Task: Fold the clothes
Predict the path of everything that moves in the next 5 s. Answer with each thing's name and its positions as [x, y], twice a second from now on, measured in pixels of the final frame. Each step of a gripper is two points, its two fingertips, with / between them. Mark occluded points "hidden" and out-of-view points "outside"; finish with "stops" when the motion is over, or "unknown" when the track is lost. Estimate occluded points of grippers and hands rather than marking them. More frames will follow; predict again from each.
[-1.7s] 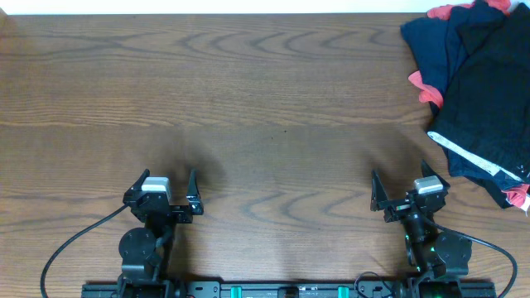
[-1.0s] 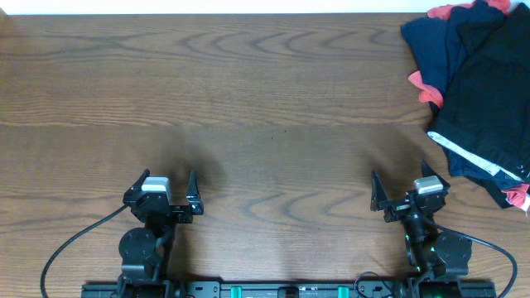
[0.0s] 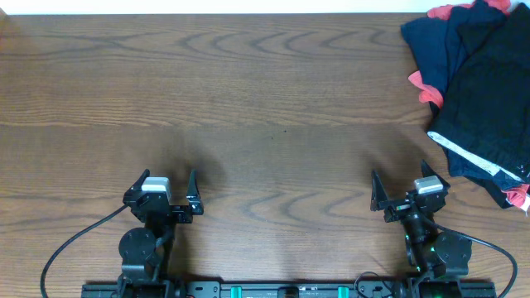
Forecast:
black shorts with light waistband lining: [489, 99] [489, 99] [489, 99] [489, 99] [489, 99] [489, 99] [488, 98] [487, 97] [437, 75] [376, 75] [319, 97]
robot's left gripper: [150, 172]/[193, 172] [151, 171]/[194, 171] [156, 168]/[198, 169] [154, 130]/[198, 128] [170, 120]/[211, 118] [174, 111]/[215, 110] [174, 110]/[215, 110] [174, 108]/[215, 108] [171, 99]/[213, 98] [134, 103]/[181, 100] [96, 111]/[145, 99]
robot's right gripper: [374, 171]/[419, 161] [374, 171]/[420, 161] [383, 158]/[427, 151] [392, 101]/[438, 102] [386, 97]/[429, 94] [427, 118]/[464, 122] [443, 119]/[444, 119] [445, 115]/[445, 115] [380, 17]/[380, 17] [294, 25]/[294, 25] [216, 102]/[216, 102]

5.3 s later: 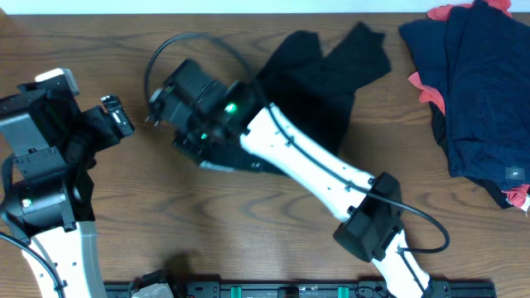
black shorts with light waistband lining: [287, 113] [277, 124] [277, 124] [277, 124] [277, 124] [277, 124] [277, 124] [278, 121] [277, 96] [271, 91] [271, 125]
robot's left gripper: [68, 120]/[117, 101] [73, 123]/[118, 103] [144, 146]/[182, 140] [153, 194]/[187, 175] [160, 195]/[190, 177] [174, 193]/[187, 185] [181, 185]/[182, 185] [181, 186]/[181, 186] [160, 100]/[161, 99] [124, 67]/[125, 67] [116, 122]/[118, 122]
robot's right gripper: [182, 143]/[182, 143] [205, 126]/[225, 101] [281, 133]/[311, 118] [300, 167]/[330, 158] [310, 175]/[338, 168] [310, 178]/[337, 171] [305, 180]/[332, 175] [316, 180]/[316, 180] [367, 71]/[367, 71] [414, 34]/[414, 34] [467, 102]/[467, 102]

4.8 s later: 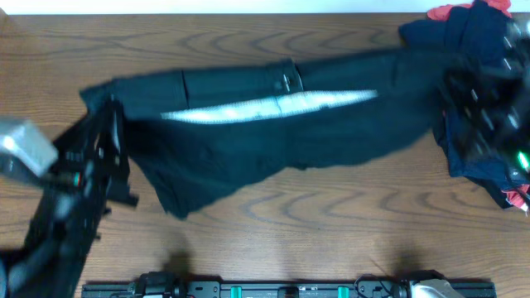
black shorts with light waistband lining: [265, 123] [279, 130] [290, 133] [289, 119] [288, 105] [288, 105] [288, 105] [290, 104] [298, 106] stops
robot's left gripper: [107, 98]/[109, 98] [135, 109]/[137, 109] [170, 65]/[171, 65] [183, 48]/[189, 45] [155, 44]/[189, 28] [161, 108]/[200, 98] [165, 121]/[203, 116] [168, 115]/[206, 113] [166, 68]/[206, 69] [178, 61]/[214, 62] [192, 75]/[215, 76]
robot's right gripper: [455, 71]/[455, 71] [440, 94]/[440, 94] [379, 46]/[379, 46] [351, 31]/[359, 31] [348, 25]/[384, 26] [334, 80]/[367, 80] [299, 119]/[327, 114] [306, 130]/[334, 126] [330, 126]/[360, 127] [335, 87]/[370, 80] [345, 88]/[377, 81]

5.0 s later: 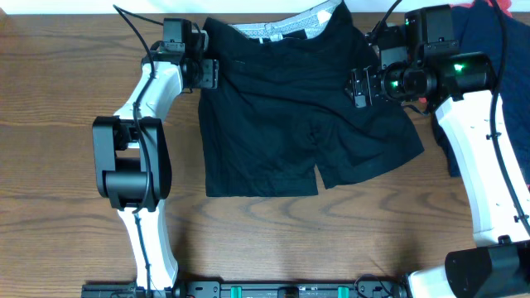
black shorts with light waistband lining: [300, 106] [301, 108] [292, 123] [275, 132] [263, 138] [263, 138] [266, 134] [280, 118] [298, 103] [306, 103] [306, 103]
robot's left gripper: [192, 75]/[215, 76] [206, 89]/[207, 89] [184, 129]/[185, 129] [156, 159]/[158, 158] [123, 136]/[153, 124] [116, 122]/[147, 110] [131, 102]/[161, 94] [169, 88]/[198, 85] [188, 79]/[224, 84] [215, 65]/[249, 77] [235, 85]/[240, 87]
robot's right gripper: [345, 88]/[377, 81] [347, 88]/[378, 81] [345, 90]/[375, 84] [334, 97]/[365, 93] [298, 118]/[316, 112] [286, 151]/[286, 151] [295, 146]/[295, 146] [321, 113]/[321, 113] [351, 99]/[363, 95] [349, 74]/[369, 67] [353, 67]/[372, 63]

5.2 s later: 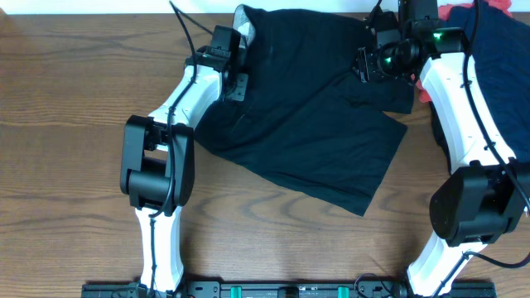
black shorts with light waistband lining: [306, 103] [293, 109] [291, 109] [291, 109] [291, 109] [291, 109] [291, 109] [291, 109] [291, 109] [291, 109] [286, 116]
robot's left gripper: [228, 89]/[229, 89] [183, 113]/[217, 106] [140, 114]/[180, 106] [128, 128]/[171, 120] [147, 148]/[187, 141] [165, 153]/[197, 143] [175, 156]/[197, 140] [185, 150]/[186, 149] [185, 150]/[186, 150] [185, 151]/[186, 151] [179, 161]/[179, 161]
robot's right gripper: [353, 68]/[372, 64] [350, 74]/[376, 70] [344, 101]/[376, 99] [376, 126]/[415, 126] [349, 165]/[385, 168] [339, 190]/[370, 196] [346, 190]/[380, 201] [349, 202]/[383, 215] [340, 207]/[364, 216] [342, 205]/[363, 214] [357, 212]/[357, 212]

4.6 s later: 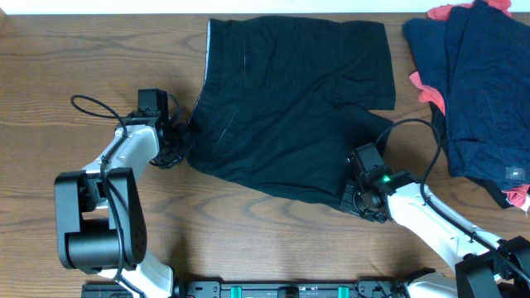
black shorts with light waistband lining: [291, 109] [285, 118] [280, 126] [277, 133] [276, 135] [262, 134] [257, 128] [253, 125] stops
robot's left gripper: [185, 151]/[186, 151] [173, 159]/[174, 159] [161, 158]/[162, 157] [157, 185]/[157, 184] [155, 182]/[156, 181] [145, 163]/[146, 162] [137, 133]/[140, 131] [111, 128]/[140, 102] [131, 151]/[163, 129] [147, 162]/[178, 142] [147, 157]/[177, 138]
robot's right gripper: [348, 205]/[357, 209] [361, 210]/[361, 210] [394, 172]/[394, 172] [416, 175]/[416, 175] [391, 98]/[391, 98] [340, 66]/[340, 66] [324, 58]/[325, 58] [314, 58]/[347, 54] [310, 79]/[342, 68] [307, 104]/[319, 97] [316, 115]/[318, 114]

